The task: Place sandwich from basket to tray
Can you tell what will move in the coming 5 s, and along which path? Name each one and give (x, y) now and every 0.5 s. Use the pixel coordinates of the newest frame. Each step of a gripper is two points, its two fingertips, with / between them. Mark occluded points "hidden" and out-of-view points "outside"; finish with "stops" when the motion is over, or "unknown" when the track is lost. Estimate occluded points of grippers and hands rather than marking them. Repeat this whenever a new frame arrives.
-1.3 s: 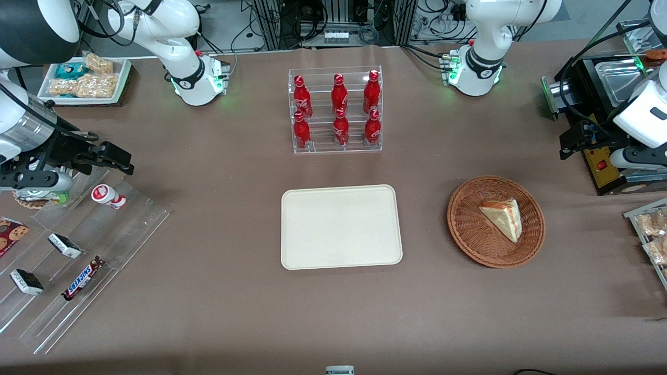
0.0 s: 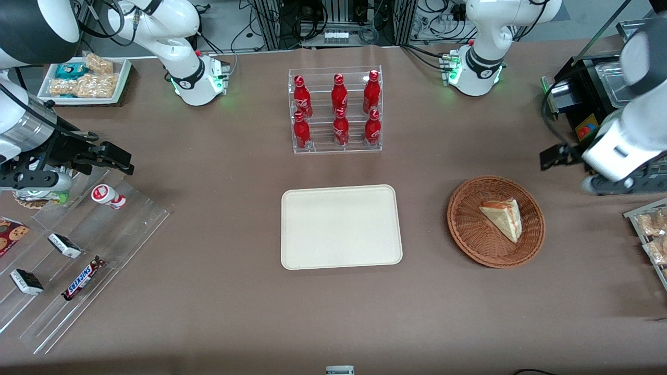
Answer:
triangular sandwich: (503, 218) (503, 218) (503, 218) (503, 218) (509, 219) (459, 232) (414, 231) (370, 230) (345, 229) stops
gripper: (542, 169)/(583, 169) (513, 199)/(547, 199) (507, 212)/(531, 197) (498, 219)/(513, 203) (507, 215)/(514, 208) (458, 223)/(464, 221) (367, 225)/(373, 224) (345, 220)/(349, 219) (333, 221)/(353, 219) (367, 224)/(401, 215) (456, 230)/(490, 218)

